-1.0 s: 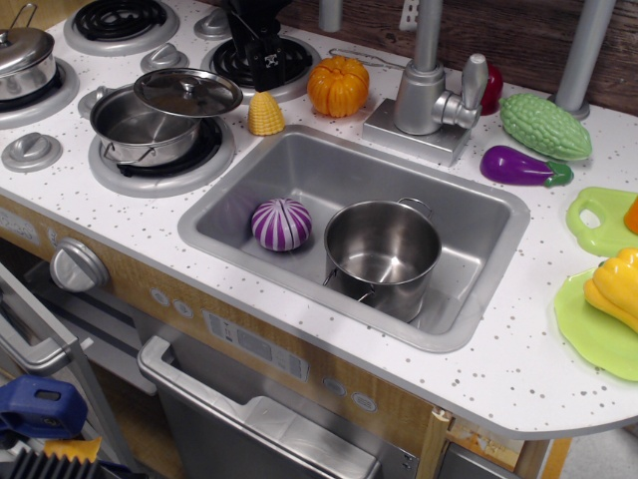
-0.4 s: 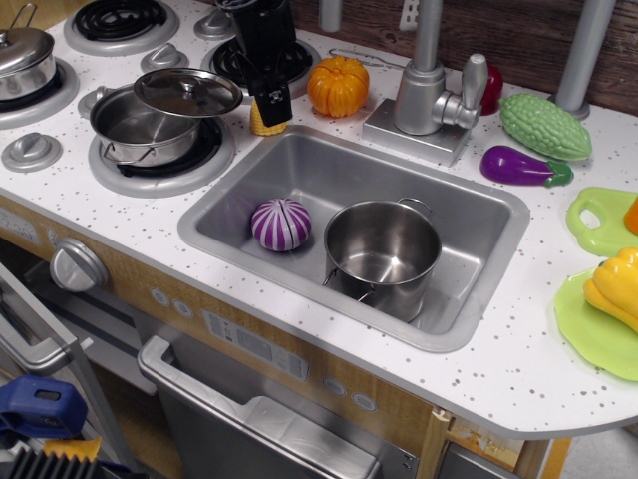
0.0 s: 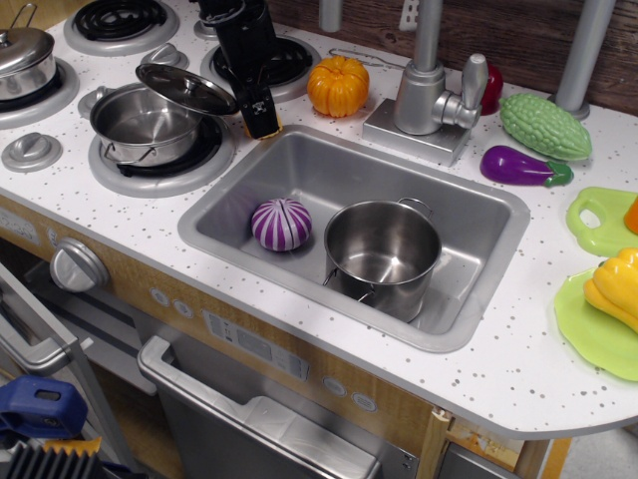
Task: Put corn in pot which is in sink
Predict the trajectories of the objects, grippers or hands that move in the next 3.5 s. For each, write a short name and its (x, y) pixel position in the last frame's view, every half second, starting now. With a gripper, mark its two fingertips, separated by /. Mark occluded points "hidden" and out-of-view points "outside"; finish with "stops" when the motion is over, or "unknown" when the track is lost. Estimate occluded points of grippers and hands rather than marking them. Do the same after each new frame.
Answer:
yellow toy corn: (264, 119) (262, 121) (259, 122) (264, 112) (276, 92) (310, 111) (346, 128) (364, 166)
black robot gripper: (264, 133)/(247, 106) (265, 125)/(251, 107) (262, 124)/(249, 107) (271, 114)/(254, 96) (287, 94)/(266, 76) (324, 114)/(300, 96) (362, 132)/(335, 114) (381, 171)/(353, 151)

